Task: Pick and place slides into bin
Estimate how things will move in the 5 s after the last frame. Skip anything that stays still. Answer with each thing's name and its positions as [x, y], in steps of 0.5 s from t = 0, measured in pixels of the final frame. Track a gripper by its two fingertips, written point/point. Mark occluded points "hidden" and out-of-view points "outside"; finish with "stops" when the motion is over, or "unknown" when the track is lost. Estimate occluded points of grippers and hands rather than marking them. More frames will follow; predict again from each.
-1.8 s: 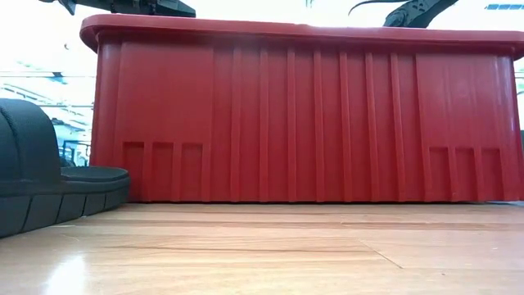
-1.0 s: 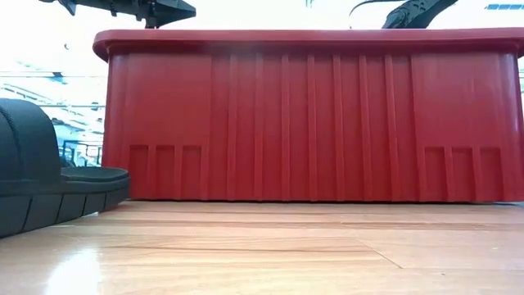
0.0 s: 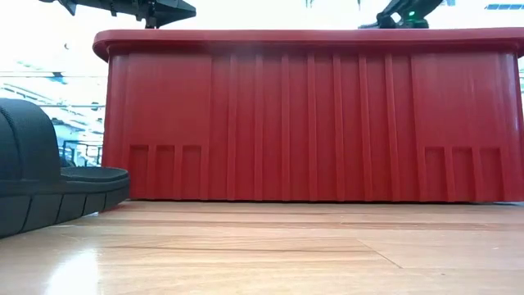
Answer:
red plastic bin: [314, 117] [314, 117] [314, 117] [314, 117] [321, 117] [328, 117] [332, 117] stops
robot's right gripper: [370, 114]/[366, 120] [382, 122]/[378, 130] [390, 123]/[385, 131] [390, 135]/[387, 141] [390, 137]/[389, 137] [395, 138]/[395, 138] [384, 128]/[384, 129] [363, 105]/[365, 106] [395, 102]/[395, 102] [404, 105]/[404, 105] [415, 115]/[415, 115]

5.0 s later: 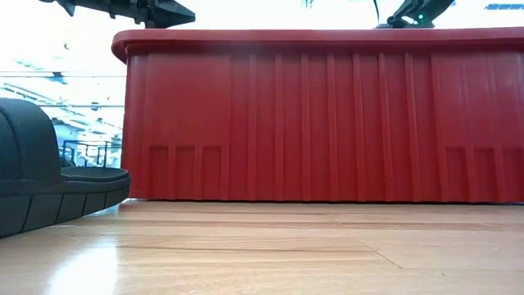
red plastic bin: [332, 117] [332, 117] [332, 117] [332, 117] [330, 117] [323, 116] stops
robot's left gripper: [195, 16]/[195, 14] [195, 16]/[195, 14] [199, 51]/[199, 49] [194, 85]/[194, 85] [178, 92]/[178, 92] [172, 97]/[172, 97] [187, 82]/[188, 81] [190, 49]/[190, 48] stops
robot's right gripper: [415, 115]/[415, 115] [411, 118]/[411, 118] [382, 102]/[382, 102] [377, 96]/[377, 96] [377, 96]/[377, 96] [377, 96]/[377, 96] [403, 106]/[403, 106] [403, 112]/[403, 112] [404, 113]/[404, 113] [403, 115]/[403, 115] [407, 123]/[407, 123]

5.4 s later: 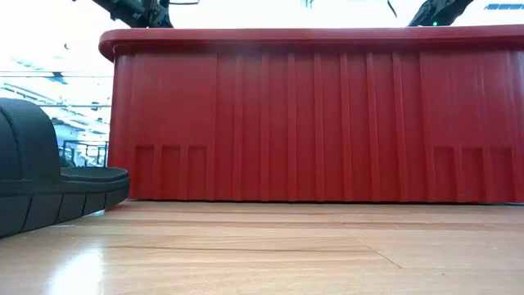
red plastic bin: [322, 116] [310, 115] stops
robot's left gripper: [189, 49]/[190, 48] [188, 51]/[189, 49] [204, 6]/[204, 5] outside outside outside outside outside outside outside outside
robot's right gripper: [403, 124]/[403, 124] [400, 122]/[400, 122] [367, 59]/[367, 59] outside outside outside outside outside outside outside outside

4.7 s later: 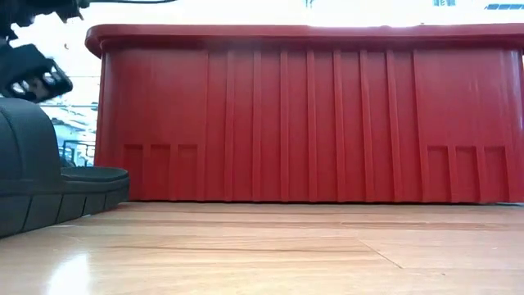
black slide sandal: [39, 172] [39, 172] [33, 141] [23, 97] hidden hidden hidden hidden hidden hidden hidden
robot's left gripper: outside outside outside outside outside outside outside [270, 15]/[270, 15] [296, 63]/[296, 63] [311, 101]/[311, 101] [316, 114]/[316, 114]
robot's right gripper: outside outside outside outside outside outside [342, 33]/[342, 33] [357, 54]/[357, 54] [361, 54]/[361, 54] [363, 55]/[363, 55] [364, 57]/[364, 57]

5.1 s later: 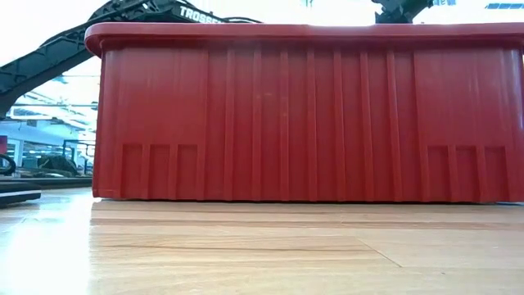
robot's left gripper: [314, 117]/[314, 117] [318, 123]/[317, 123] [319, 91]/[319, 91] [319, 95]/[318, 95] [324, 91]/[324, 91] [320, 95]/[320, 95] [316, 79]/[314, 78] [286, 21]/[281, 20] outside outside outside
robot's right gripper: [364, 56]/[364, 56] [363, 56]/[363, 56] [355, 62]/[355, 62] [355, 52]/[353, 57] [349, 84]/[343, 86] [347, 96]/[343, 97] [350, 95]/[350, 95] [347, 91]/[347, 91] [327, 61]/[327, 61] [329, 75]/[329, 75] [328, 76]/[328, 76]

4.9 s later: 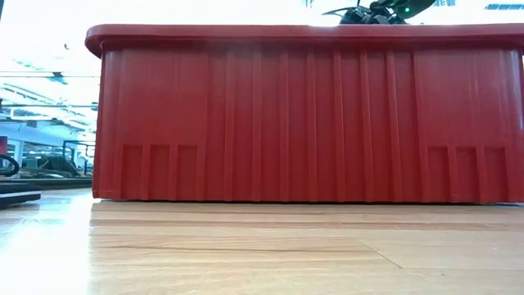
red plastic bin: [310, 115] [310, 115] [310, 115] [310, 115] [310, 115] [313, 115] [320, 115] [327, 115] stops
robot's left gripper: outside outside outside outside outside [189, 2]/[189, 2] [189, 1]/[189, 0] [189, 1]/outside [189, 2]/outside [191, 6]/[191, 6] outside
robot's right gripper: [329, 76]/[329, 76] [329, 75]/[329, 75] [331, 78]/[331, 78] [337, 114]/[337, 114] [350, 143]/[350, 143] [361, 143]/[361, 143] [367, 144]/[367, 144] [364, 143]/[363, 145] [364, 132]/[362, 135] [330, 34]/[330, 34] outside

